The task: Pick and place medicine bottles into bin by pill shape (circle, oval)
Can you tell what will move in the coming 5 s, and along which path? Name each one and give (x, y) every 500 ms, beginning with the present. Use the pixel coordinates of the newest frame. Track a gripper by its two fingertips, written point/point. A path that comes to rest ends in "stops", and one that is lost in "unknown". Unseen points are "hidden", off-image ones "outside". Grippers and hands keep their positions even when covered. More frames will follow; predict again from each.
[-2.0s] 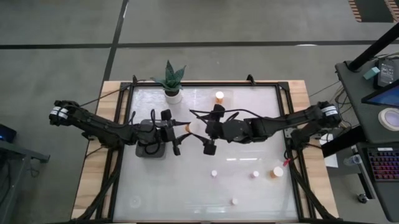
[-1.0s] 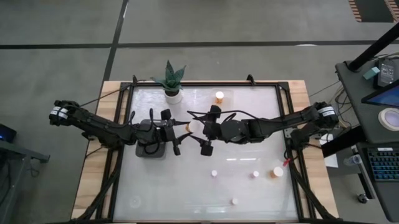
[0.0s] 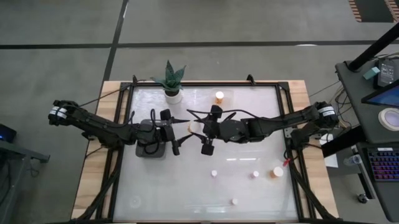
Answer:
orange bottle with white cap: (194, 128) hidden hidden hidden (219, 104) stops
robot's left gripper: (190, 121)/(193, 133) (188, 120)/(191, 132) (188, 120)/(191, 132) (188, 120)/(191, 132) (188, 120)/(191, 132) (188, 120)/(191, 132) (188, 120)/(191, 132) (188, 120)/(191, 132) (188, 120)/(191, 132) (189, 120)/(192, 132) (190, 132)/(192, 145)
robot's right gripper: (192, 131)/(195, 120) (200, 113)/(204, 104) (210, 101)/(215, 95) (215, 102)/(220, 97) (216, 104)/(221, 99) (216, 105)/(221, 100) (215, 106)/(221, 101) (215, 105)/(223, 99) (217, 113)/(223, 105) (219, 138)/(222, 127) (228, 142)/(229, 130)

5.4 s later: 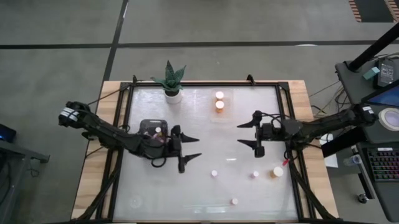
small purple bottle: (214, 174) hidden hidden hidden hidden hidden hidden hidden (166, 138) (154, 138) (150, 139)
robot's left gripper: (199, 140)/(201, 153) (207, 153)/(209, 165) (212, 164)/(212, 175) (216, 165)/(216, 176) (215, 167)/(216, 178) (216, 169)/(216, 175) (212, 166)/(212, 171) (194, 146)/(195, 151) (168, 135)/(170, 138) (150, 133)/(153, 136) (147, 138)/(149, 141)
robot's right gripper: (237, 139)/(237, 127) (242, 132)/(242, 119) stops

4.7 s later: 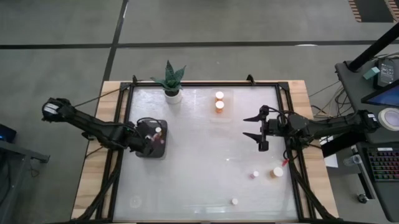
robot's left gripper: (147, 136)/(150, 139) (147, 139)/(150, 142) (146, 138)/(150, 143) (148, 140)/(152, 145) (152, 139)/(156, 144) (171, 138)/(173, 145) (186, 134)/(186, 142) stops
robot's right gripper: (243, 132)/(243, 120) (242, 132)/(243, 120) (242, 132)/(243, 120) (242, 132)/(243, 120) (242, 130)/(243, 119) (241, 133)/(242, 122) (243, 140)/(243, 131) (247, 144)/(247, 137) (247, 155)/(250, 148) (256, 165)/(263, 158) (259, 175)/(267, 168)

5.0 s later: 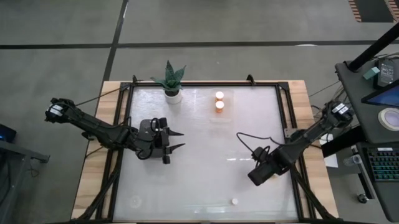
robot's right gripper: (259, 175)/(267, 168) (255, 178)/(262, 171) (254, 179)/(260, 173) (254, 178)/(258, 174) (252, 175)/(255, 172) (230, 160)/(232, 156) (207, 148)/(209, 144) (194, 144)/(196, 139) (191, 142)/(192, 137) stops

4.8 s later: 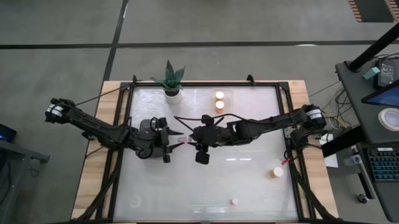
small pink bottle: (185, 140) (185, 140) (184, 142) (184, 146) (185, 149) (185, 149) (185, 149) (187, 149) (196, 146) (201, 145) (201, 145)
robot's left gripper: (184, 134)/(185, 142) (184, 135)/(185, 140) (184, 136)/(184, 140) (187, 146)/(186, 150) (187, 146)/(186, 151) (187, 146)/(186, 150) (187, 146)/(186, 150) (187, 145)/(186, 152) (187, 144)/(186, 154) (200, 139)/(200, 149) (200, 140)/(200, 147)
robot's right gripper: (189, 142)/(190, 137) (189, 142)/(190, 136) (189, 143)/(191, 134) (198, 155)/(198, 144) (190, 153)/(191, 142) (182, 155)/(183, 144) (181, 151)/(182, 144) (181, 151)/(182, 146) (195, 147)/(195, 142) stops

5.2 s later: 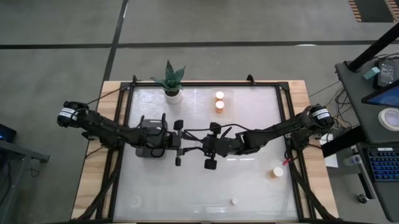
small pink bottle: (201, 144) (197, 142) (173, 135) (160, 136) (157, 139) (156, 141) hidden hidden hidden hidden hidden
robot's left gripper: (200, 141)/(200, 146) (198, 139)/(198, 144) (175, 133)/(177, 137) (159, 132)/(161, 135) (158, 137)/(160, 140) (158, 137)/(161, 142) (159, 137)/(162, 141) (177, 139)/(178, 146) (179, 132)/(181, 138) stops
robot's right gripper: (196, 146)/(197, 142) (197, 148)/(199, 139) (202, 147)/(204, 137) (204, 147)/(206, 137) (204, 147)/(206, 137) (203, 147)/(205, 137) (204, 147)/(206, 137) (211, 148)/(213, 138) (223, 168)/(225, 160) (254, 174)/(260, 166) (272, 172)/(279, 166)

